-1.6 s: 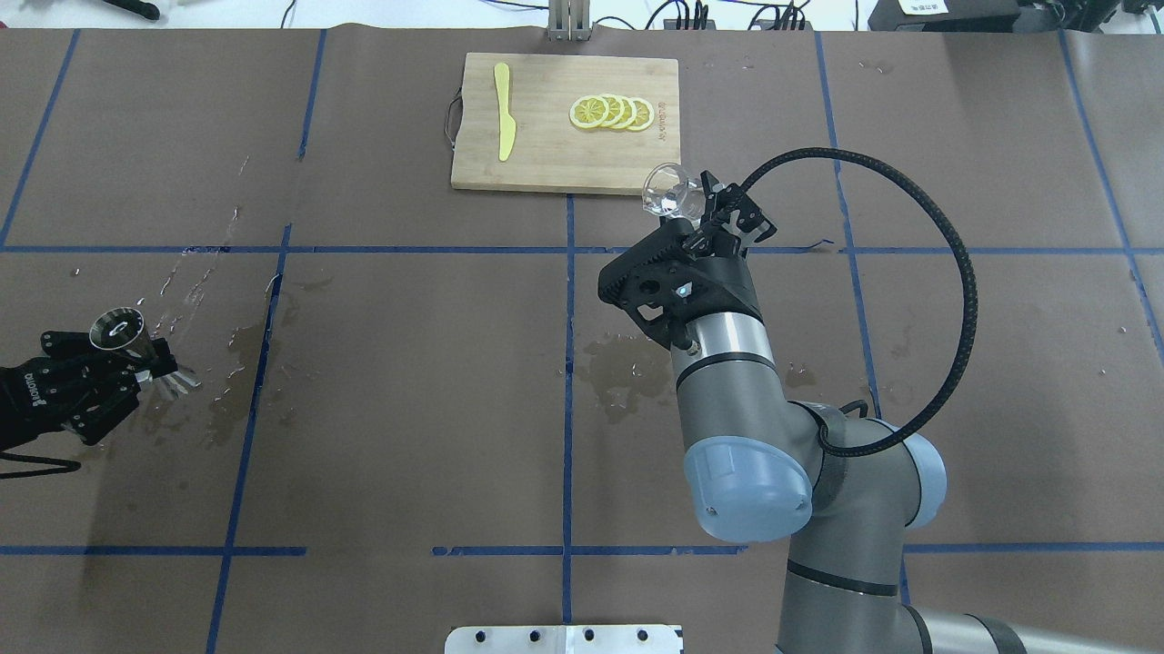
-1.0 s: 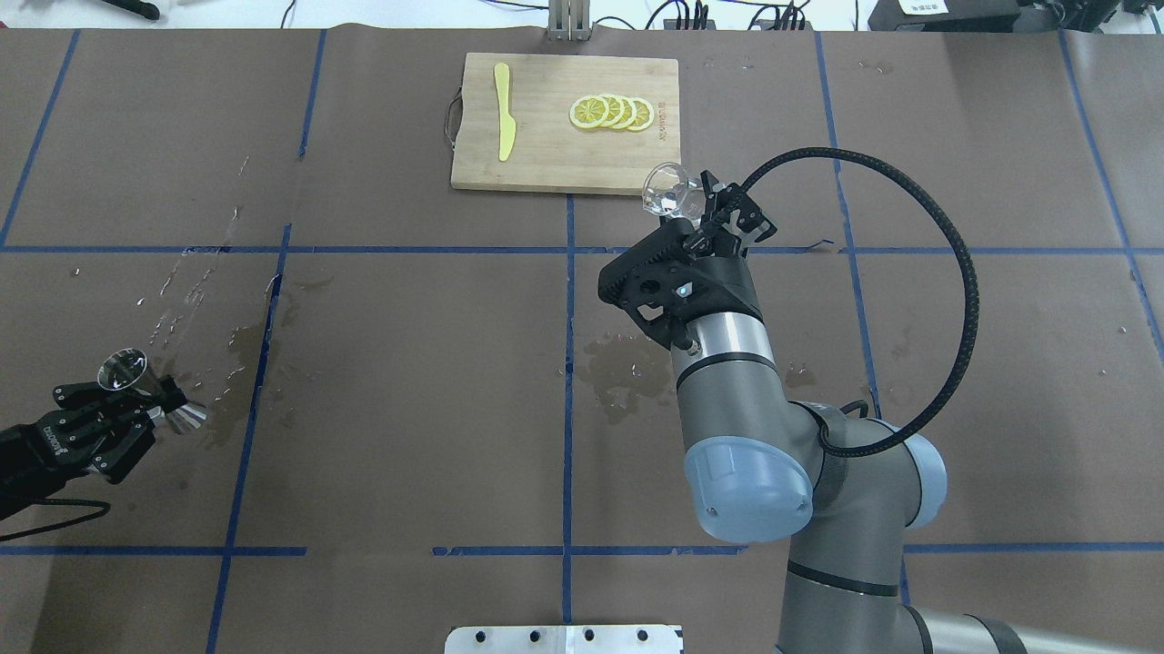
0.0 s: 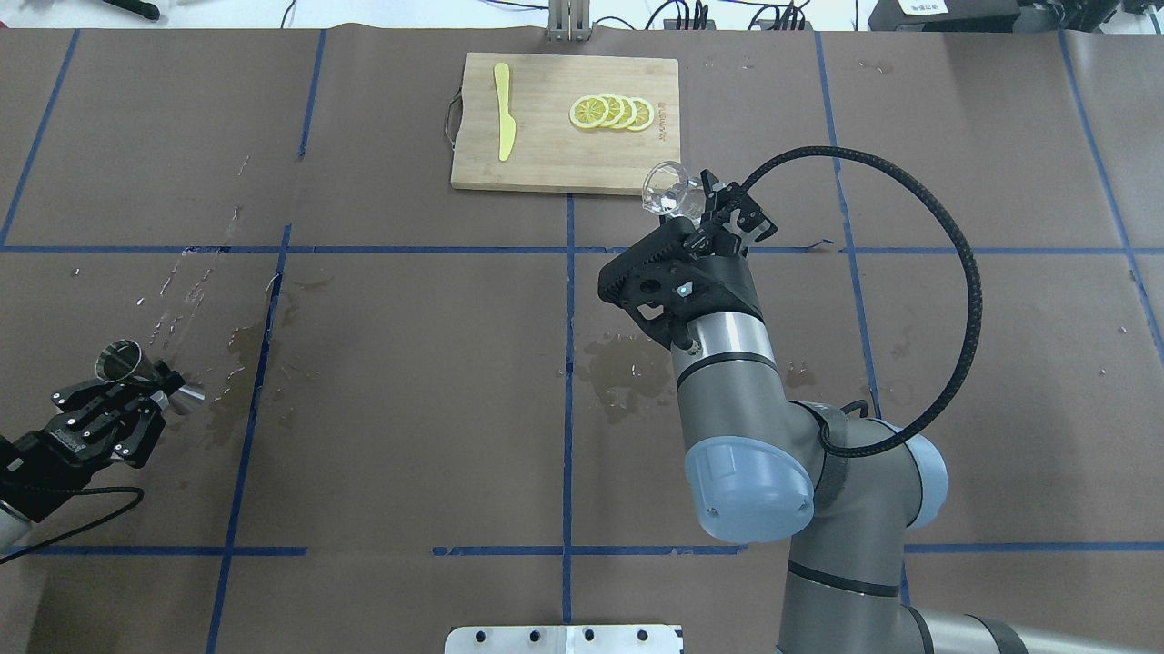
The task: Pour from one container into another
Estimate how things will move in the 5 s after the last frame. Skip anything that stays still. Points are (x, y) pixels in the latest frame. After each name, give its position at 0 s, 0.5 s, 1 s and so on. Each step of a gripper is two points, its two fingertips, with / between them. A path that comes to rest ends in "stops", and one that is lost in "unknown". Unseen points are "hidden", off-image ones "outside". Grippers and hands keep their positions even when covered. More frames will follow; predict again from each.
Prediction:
steel jigger: (147, 374) (163, 376) (179, 377) (188, 377) (187, 371) (195, 369) stops
robot's left gripper: (168, 368)/(180, 376) (194, 369)/(205, 378) (203, 369)/(215, 378) (206, 370)/(218, 378) (201, 364)/(213, 372) (210, 363)/(222, 371) stops

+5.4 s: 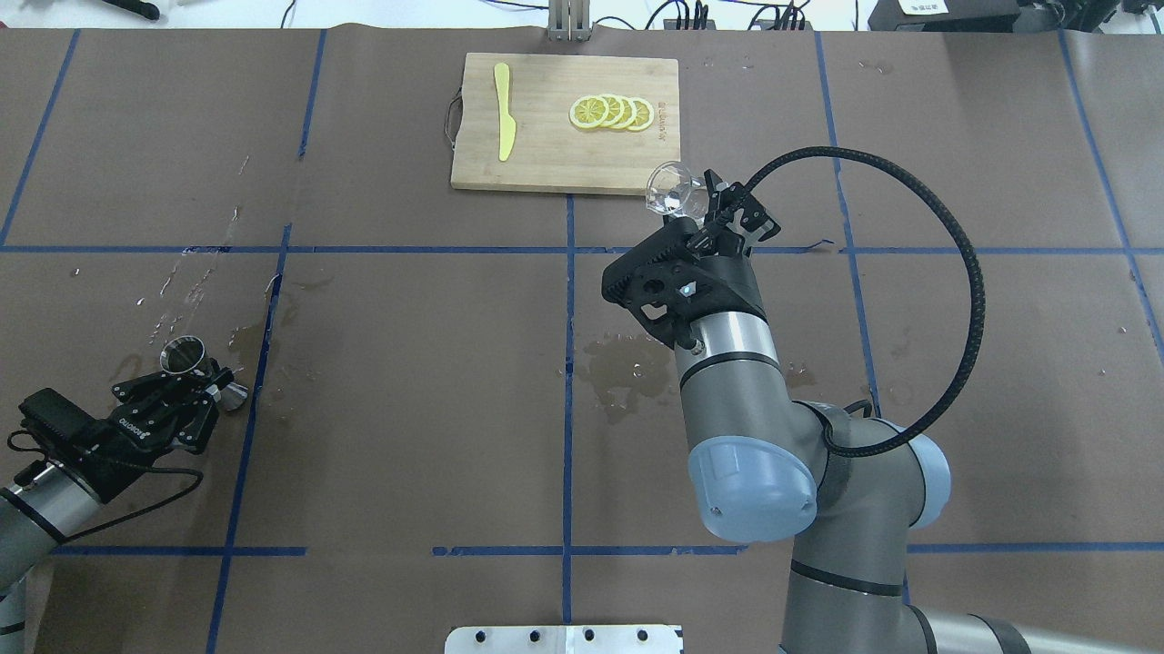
robot's left gripper: (219, 366)/(230, 373) (219, 367)/(230, 374) (220, 369)/(232, 376) (217, 369)/(232, 379) (213, 368)/(234, 381) (209, 366)/(237, 384) (191, 361)/(241, 393) (173, 341)/(225, 374) (158, 323)/(211, 360) (135, 274)/(187, 319) (83, 200)/(138, 251)

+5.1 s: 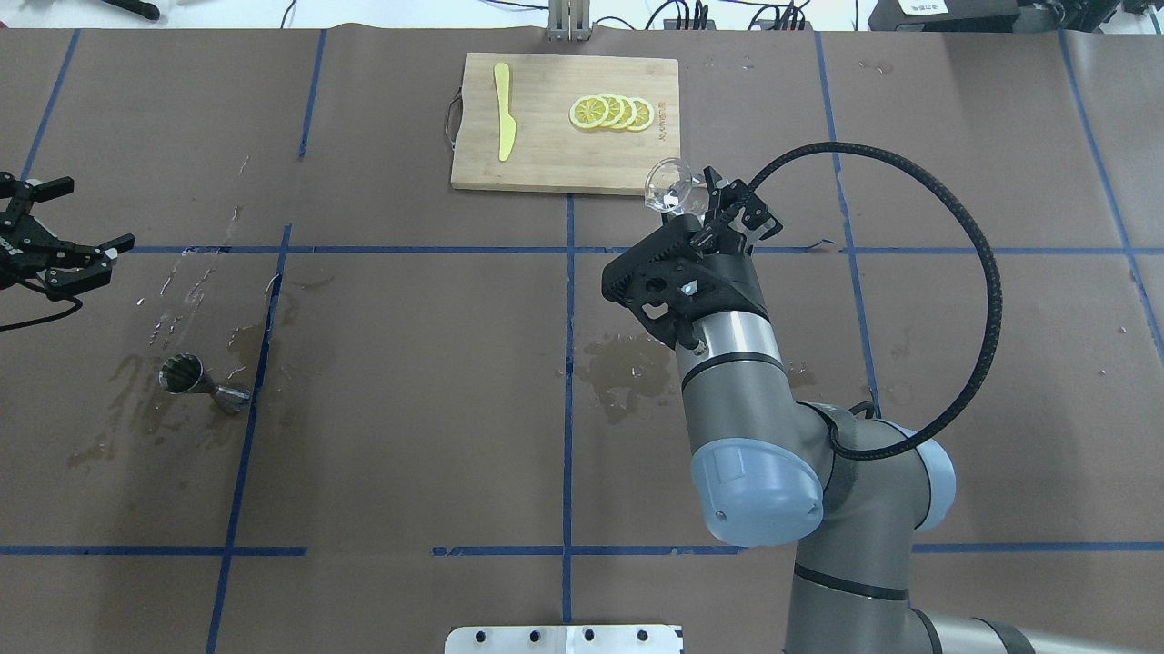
clear glass measuring cup: (677, 187) (677, 190) (677, 191) (677, 192) (679, 195) (683, 200) (698, 211) (724, 218) (804, 243) (867, 282) (894, 321)
robot's left gripper: (74, 188)/(131, 241) outside/(49, 194) outside outside outside outside outside outside stops
robot's right gripper: (669, 194)/(708, 167) (669, 195)/(708, 168) (669, 197)/(708, 169) (669, 197)/(709, 170) (669, 200)/(709, 173) (674, 204)/(714, 177) (685, 214)/(726, 188) (709, 219)/(751, 195) (785, 242)/(830, 225) (836, 276)/(876, 269) (869, 321)/(907, 317)

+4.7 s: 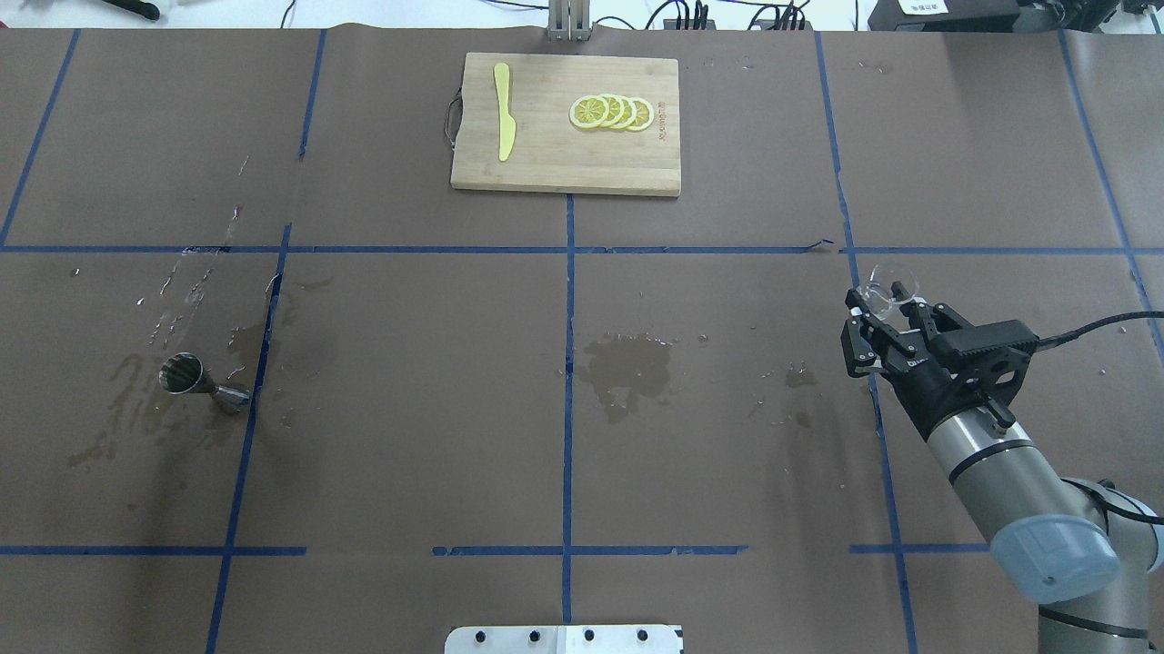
clear glass measuring cup: (884, 298) (900, 332) (910, 360) (907, 367) (902, 373) (895, 373) stops
robot's right gripper: (853, 292)/(892, 286) (871, 333)/(909, 329) (876, 353)/(913, 350) (875, 361)/(911, 358) (872, 364)/(908, 361) (857, 369)/(916, 364) (854, 370)/(920, 363) (854, 353)/(924, 344) (858, 319)/(930, 305) (955, 243)/(1023, 226) outside

